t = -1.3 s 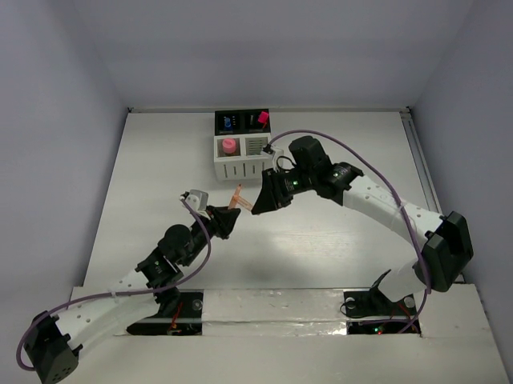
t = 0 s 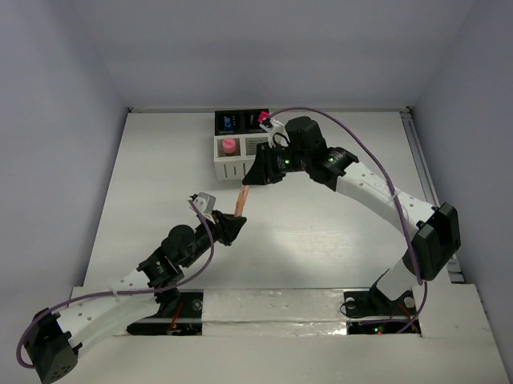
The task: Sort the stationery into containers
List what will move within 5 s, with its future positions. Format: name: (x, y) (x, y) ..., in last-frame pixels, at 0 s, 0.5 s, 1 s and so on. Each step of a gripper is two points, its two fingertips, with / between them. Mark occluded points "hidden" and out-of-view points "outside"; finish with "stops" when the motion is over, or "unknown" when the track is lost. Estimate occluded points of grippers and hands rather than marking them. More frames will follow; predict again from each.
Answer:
orange highlighter: (240, 206) (239, 206) (239, 206) (238, 206) (238, 207) (235, 208) (237, 206) (248, 174) (255, 150) (257, 147) (253, 151)
translucent orange cap: (244, 193) (242, 195) (241, 198) (240, 200) (239, 202) (236, 202) (238, 200) (248, 169) (257, 145) (258, 143) (254, 150)
robot's left gripper: (241, 216)/(245, 217) (241, 216)/(245, 218) (240, 217)/(244, 218) (239, 214)/(243, 216) (239, 215)/(243, 216) (237, 215)/(241, 217) (240, 214)/(244, 215) (235, 196)/(245, 199) (219, 197)/(243, 202) (215, 199)/(240, 202) (212, 200)/(238, 201)
robot's right gripper: (245, 179)/(248, 178) (242, 179)/(245, 178) (241, 182)/(244, 181) (239, 191)/(242, 190) (238, 195)/(240, 194) (235, 198)/(237, 197) (234, 196)/(237, 194) (246, 163)/(249, 163) (258, 129)/(262, 130) (262, 130)/(266, 130) (251, 127)/(271, 124)

